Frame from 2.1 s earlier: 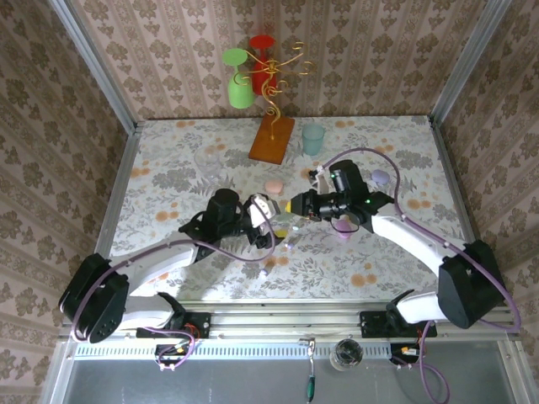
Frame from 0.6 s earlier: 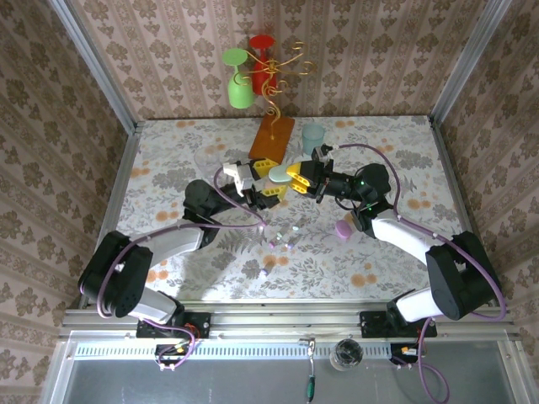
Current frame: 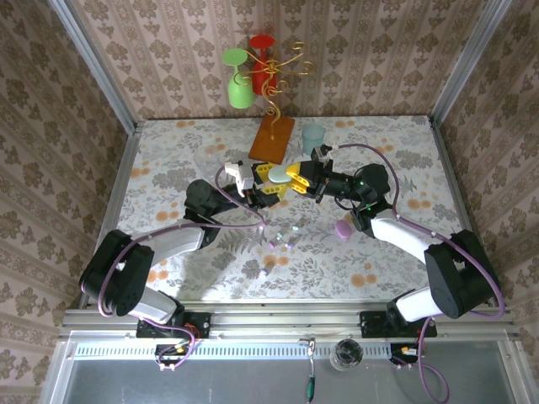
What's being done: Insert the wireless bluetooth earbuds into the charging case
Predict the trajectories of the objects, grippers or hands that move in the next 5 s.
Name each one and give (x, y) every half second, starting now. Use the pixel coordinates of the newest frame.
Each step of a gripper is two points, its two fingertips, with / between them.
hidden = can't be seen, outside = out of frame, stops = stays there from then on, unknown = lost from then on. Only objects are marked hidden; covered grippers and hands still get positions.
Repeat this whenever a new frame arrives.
mint green charging case: (280, 173) (280, 173) (280, 173) (280, 173) (280, 175) (277, 185) (276, 191) (274, 194) (273, 197) (274, 199) (276, 205)
robot's left gripper: (282, 171)/(287, 185) (283, 170)/(287, 184) (285, 171)/(288, 183) (285, 170)/(289, 185) (285, 172)/(289, 183) (281, 182)/(284, 192) (280, 191)/(282, 202) (279, 195)/(281, 206) (278, 199)/(281, 210) (278, 200)/(280, 211) (280, 208)/(281, 220)
robot's right gripper: (287, 171)/(286, 176) (287, 171)/(286, 176) (287, 171)/(286, 176) (287, 171)/(286, 176) (287, 172)/(286, 177) (297, 174)/(304, 182) (283, 205)/(299, 180) (281, 201)/(298, 175) (283, 188)/(303, 166) (284, 190)/(301, 168) (288, 202)/(295, 179)

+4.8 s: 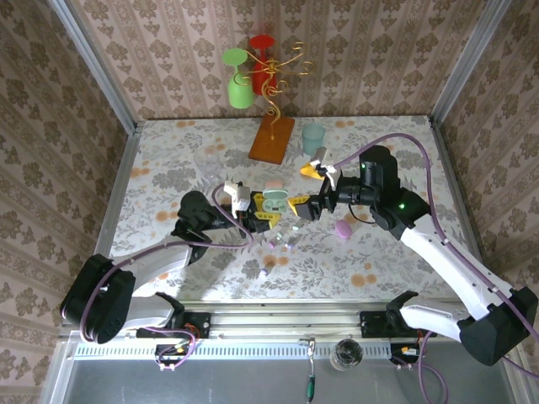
mint green charging case: (275, 200) (276, 207) (271, 202) (255, 190) (248, 185) (247, 185) (248, 186) (249, 187) (249, 187) (249, 186) (253, 189)
robot's left gripper: (279, 203)/(280, 215) (282, 211)/(282, 222) (280, 207)/(281, 218) (261, 193)/(264, 203) (251, 187)/(255, 197) (250, 187)/(255, 196) (251, 188)/(256, 198) stops
robot's right gripper: (289, 200)/(301, 172) (284, 200)/(288, 185) (284, 202)/(289, 183) (297, 207)/(306, 194) (285, 224)/(297, 227) (275, 225)/(285, 230) (274, 227)/(283, 231) (274, 229)/(282, 232) (276, 232)/(281, 234) stops

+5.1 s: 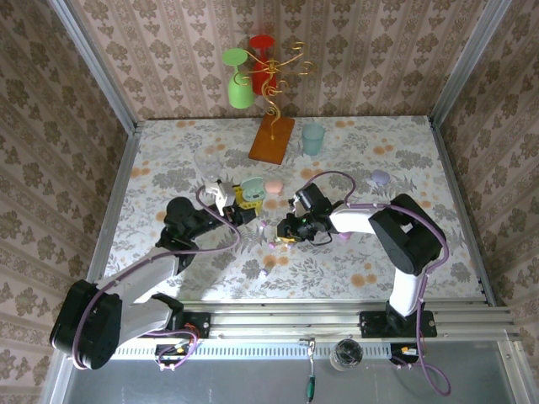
mint green charging case: (253, 189) (263, 196) (272, 203) (275, 205) (275, 205) (275, 205) (275, 204) (275, 202) (275, 201) (273, 198) (262, 195)
mint green earbud: (277, 237) (279, 223) (282, 209) (279, 206) (276, 206) hidden hidden hidden hidden hidden (264, 198)
robot's left gripper: (255, 191)/(261, 200) (261, 196)/(268, 206) (273, 205)/(278, 215) (279, 205)/(283, 215) (279, 205)/(284, 215) (280, 205)/(285, 215) (280, 205)/(285, 215) (280, 204)/(285, 214) (279, 201)/(284, 211) (278, 200)/(284, 209) (265, 197)/(271, 205)
robot's right gripper: (277, 235)/(282, 236) (290, 215)/(294, 216) (287, 202)/(291, 203) (281, 204)/(286, 205) (277, 206)/(282, 206) (274, 206)/(280, 206) (276, 204)/(280, 205) (276, 201)/(280, 201) (275, 201)/(280, 202) (275, 202)/(283, 202) (300, 202)/(312, 203)

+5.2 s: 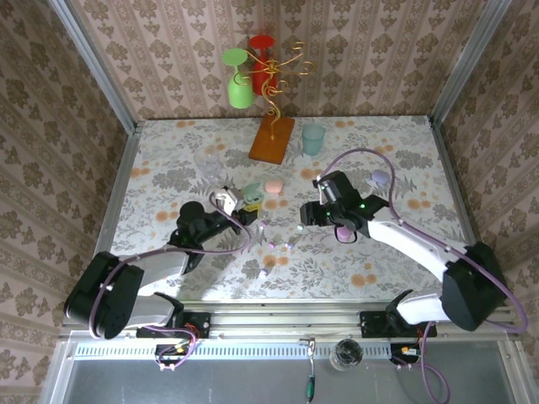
mint green charging case: (253, 194) (228, 188) (221, 187) (221, 189) (222, 190) (226, 192) (230, 194) (231, 195) (229, 194) (233, 195) (252, 198)
mint green earbud: (255, 197) (232, 191) (225, 191) (225, 193) (226, 193) (229, 195) (233, 198) (233, 198) (232, 198) (235, 198) (253, 201)
robot's left gripper: (254, 195)/(260, 203) (230, 189)/(238, 196) (223, 189)/(231, 195) (223, 191)/(231, 198) (224, 193)/(232, 200) (243, 201)/(250, 209) (247, 198)/(254, 206) (231, 196)/(238, 203) (232, 197)/(239, 204) (233, 198)/(240, 206) (255, 201)/(260, 209)
robot's right gripper: (304, 214)/(318, 212) (297, 228)/(310, 219) (298, 229)/(307, 220) (299, 227)/(305, 220) (302, 225)/(306, 220) (308, 216)/(314, 212) (301, 216)/(310, 211) (301, 228)/(309, 222) (305, 227)/(312, 222) (308, 225)/(312, 221) (306, 207)/(311, 204)

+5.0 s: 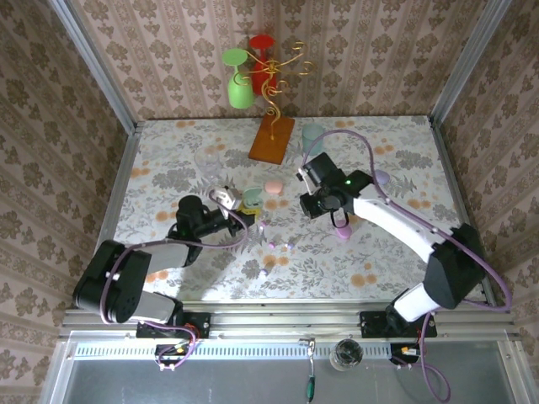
mint green charging case: (252, 198) (272, 199) (277, 203) (277, 201) (277, 200) (275, 200) (274, 198) (273, 196) (271, 194) (270, 191) (276, 189)
mint green earbud: (253, 201) (273, 202) (279, 206) (279, 205) (279, 204) (277, 204) hidden hidden hidden hidden hidden
mint green earbud: hidden (286, 205) (280, 205) (279, 205) (277, 205) (273, 205) hidden hidden hidden hidden hidden
robot's left gripper: (254, 201)/(259, 209) (276, 201)/(279, 210) (281, 206)/(284, 216) (281, 204)/(284, 214) (280, 203)/(283, 213) (278, 202)/(281, 212) (277, 201)/(280, 211) (275, 198)/(279, 208) (273, 190)/(277, 201) (272, 187)/(277, 198) (268, 186)/(278, 209)
robot's right gripper: (306, 207)/(312, 204) (286, 202)/(290, 200) (283, 201)/(286, 199) (282, 204)/(286, 202) (284, 201)/(292, 199) (282, 188)/(291, 187) (274, 191)/(281, 190) (277, 192)/(286, 194) (276, 188)/(280, 195) (272, 188)/(273, 192) (279, 185)/(280, 189)

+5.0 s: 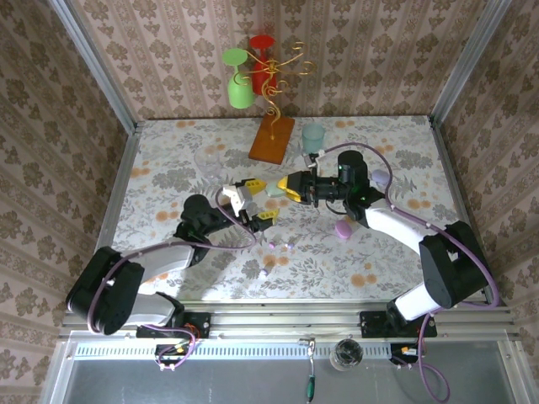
mint green charging case: (276, 189) (289, 188) (300, 188) stops
pink-purple charging case: (343, 229) (343, 229) (343, 229) (343, 229) (343, 229) (343, 229) (343, 229) (343, 230) (343, 230) (334, 230) (313, 230)
robot's left gripper: (268, 186)/(278, 209) (263, 201)/(277, 229) (261, 200)/(276, 228) (263, 198)/(278, 226) (266, 199)/(280, 226) (267, 200)/(281, 228) (268, 201)/(281, 228) (268, 202)/(281, 229) (268, 202)/(281, 229) (265, 198)/(279, 224) (261, 201)/(273, 228)
robot's right gripper: (279, 185)/(281, 189) (303, 186)/(306, 190) (302, 183)/(305, 187) (302, 181)/(315, 189) (322, 188)/(344, 189) (330, 224)/(354, 223) (332, 232)/(351, 231) (334, 235)/(347, 234) (334, 234)/(347, 233) (331, 230)/(342, 229) (313, 222)/(321, 217)

